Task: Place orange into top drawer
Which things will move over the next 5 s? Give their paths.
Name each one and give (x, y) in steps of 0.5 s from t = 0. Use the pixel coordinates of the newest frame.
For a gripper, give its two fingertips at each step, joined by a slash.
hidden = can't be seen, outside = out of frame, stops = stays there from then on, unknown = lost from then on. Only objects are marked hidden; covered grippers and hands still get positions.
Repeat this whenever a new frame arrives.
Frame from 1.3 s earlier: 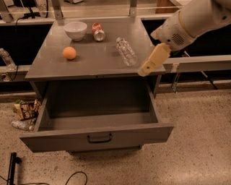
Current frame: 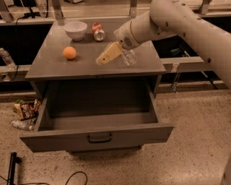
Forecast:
orange fruit: (69, 53) (69, 53) (69, 53) (69, 53) (69, 53) (70, 53) (70, 53) (76, 51) (81, 57) (87, 68) (94, 79)
robot gripper with yellow fingers: (99, 63)/(101, 56) (87, 61)/(90, 54) (75, 60)/(78, 52) (66, 59)/(69, 50) (62, 59)/(66, 50) (62, 58)/(66, 49) (63, 57)/(67, 49) (69, 55)/(72, 47) (74, 63)/(77, 53) (79, 74)/(83, 63) (86, 86)/(90, 75)

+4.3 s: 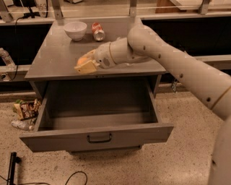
orange fruit: (84, 64) (92, 76) (96, 88) (100, 96) (105, 109) (106, 111) (106, 113) (108, 115) (111, 118) (116, 116) (117, 110)
robot gripper with yellow fingers: (77, 70)/(80, 59) (84, 82)/(88, 71) (88, 94)/(92, 85) (92, 103)/(95, 93) (99, 115)/(101, 106) (100, 117)/(102, 108) (100, 119)/(102, 111) (100, 120)/(102, 112) (99, 121)/(102, 112) (96, 122)/(100, 112) (100, 113)/(104, 104)

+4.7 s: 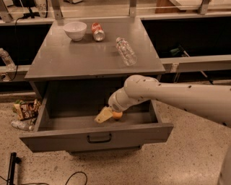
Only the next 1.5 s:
orange fruit: (117, 114) (117, 108) (121, 104) (125, 102)
robot gripper with yellow fingers: (96, 121)/(100, 111) (102, 109)/(106, 101) (108, 94)/(111, 89) (113, 83)/(115, 79)

